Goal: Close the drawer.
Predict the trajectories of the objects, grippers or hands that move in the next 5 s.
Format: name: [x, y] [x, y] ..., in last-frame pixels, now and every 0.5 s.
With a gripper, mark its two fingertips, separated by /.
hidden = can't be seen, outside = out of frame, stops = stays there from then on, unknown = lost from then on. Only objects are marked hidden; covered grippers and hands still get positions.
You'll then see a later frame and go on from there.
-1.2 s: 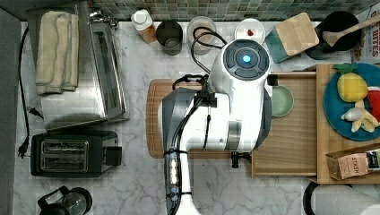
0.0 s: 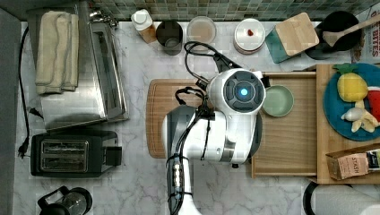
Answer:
wooden drawer with black handle: [284, 124] [284, 124] [284, 124] [284, 124] [284, 124] [285, 124] [291, 124] [297, 124] [305, 124] [320, 123] [336, 123]
small green bowl: [277, 101] [277, 101] [277, 101] [277, 101] [277, 101] [279, 101] [285, 101] [291, 101] [298, 100] hidden hidden
gripper: [216, 95]/[212, 92] [205, 108]/[199, 106] [202, 112]/[197, 112] [205, 104]/[199, 104] [205, 116]/[201, 116] [218, 129]/[213, 129] [232, 129]/[227, 129] [239, 126]/[235, 125] [251, 121]/[246, 121] [263, 119]/[258, 120] [284, 117]/[279, 117]

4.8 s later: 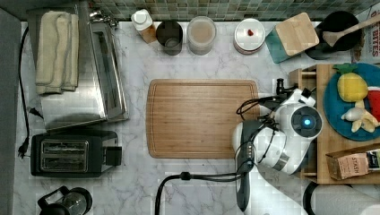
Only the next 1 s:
wooden drawer with black handle: [329, 123] [344, 123] [346, 123]
gripper: [275, 117]/[271, 118] [293, 117]/[288, 117] [293, 117]/[289, 118]

